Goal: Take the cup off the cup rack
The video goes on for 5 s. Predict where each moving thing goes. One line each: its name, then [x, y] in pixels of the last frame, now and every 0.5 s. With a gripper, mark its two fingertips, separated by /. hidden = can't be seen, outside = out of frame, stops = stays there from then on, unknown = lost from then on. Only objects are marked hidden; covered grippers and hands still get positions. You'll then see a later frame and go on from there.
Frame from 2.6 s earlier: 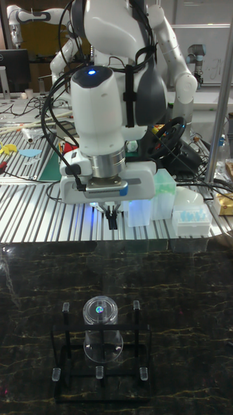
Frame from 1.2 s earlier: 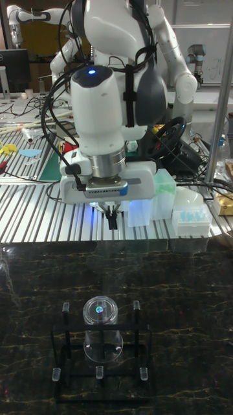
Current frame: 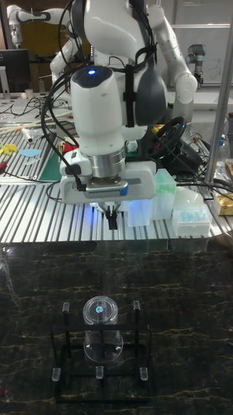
robot gripper: [111, 229]/[116, 229] [111, 231]/[115, 230] [110, 232]/[115, 232] [109, 234]/[114, 234] [108, 239]/[112, 239] [106, 243]/[111, 243] [106, 243]/[111, 243] [106, 244]/[110, 244] [107, 244]/[111, 244] [108, 244]/[112, 244] [109, 244]/[113, 244]

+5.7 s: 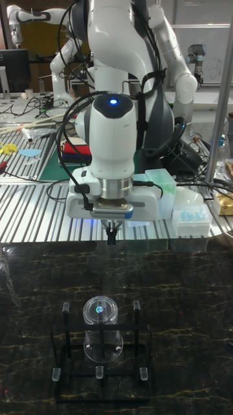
robot gripper: [109, 244]/[114, 245] [109, 244]/[114, 245] [109, 244]/[114, 245] [109, 245]/[114, 245] [109, 245]/[114, 245] [110, 245]/[114, 246] [110, 247]/[115, 248] [110, 249]/[114, 249] [109, 251]/[114, 251] [109, 253]/[113, 253] [108, 254]/[113, 254]

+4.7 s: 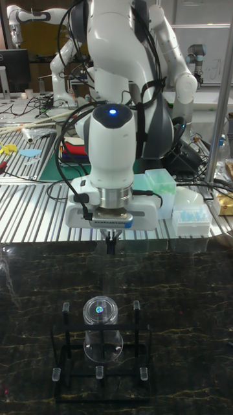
robot gripper: [108, 253]/[113, 254] [108, 254]/[113, 254] [108, 254]/[112, 255] [107, 256]/[112, 256] [106, 259]/[111, 260] [106, 262]/[110, 263] [104, 264]/[109, 265] [103, 265]/[108, 266] [102, 267]/[108, 268] [102, 269]/[107, 270] [102, 271]/[107, 271]

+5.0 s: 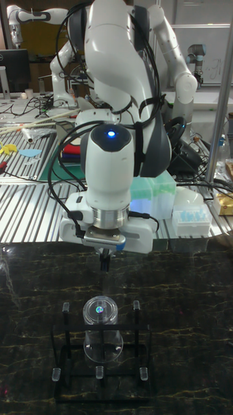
robot gripper: [102, 271]/[107, 271] [102, 274]/[107, 275] [101, 277]/[106, 278] [101, 280]/[106, 280] [100, 284]/[105, 284] [100, 287]/[105, 287] [99, 290]/[107, 290] [99, 293]/[108, 294] [91, 294]/[117, 295] [84, 294]/[124, 296] [84, 296]/[125, 298]

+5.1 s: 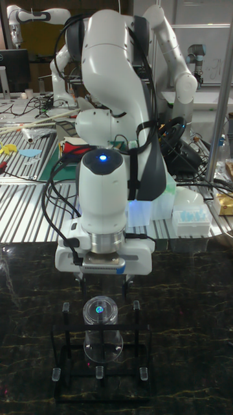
robot gripper: [84, 297]/[125, 299] [83, 301]/[124, 303] [83, 305]/[124, 307] [81, 308]/[123, 310] [80, 311]/[122, 313] [80, 312]/[122, 313] [80, 313]/[122, 314] [82, 314]/[120, 315] [87, 314]/[115, 315] [91, 314]/[110, 315] [95, 314]/[106, 314]

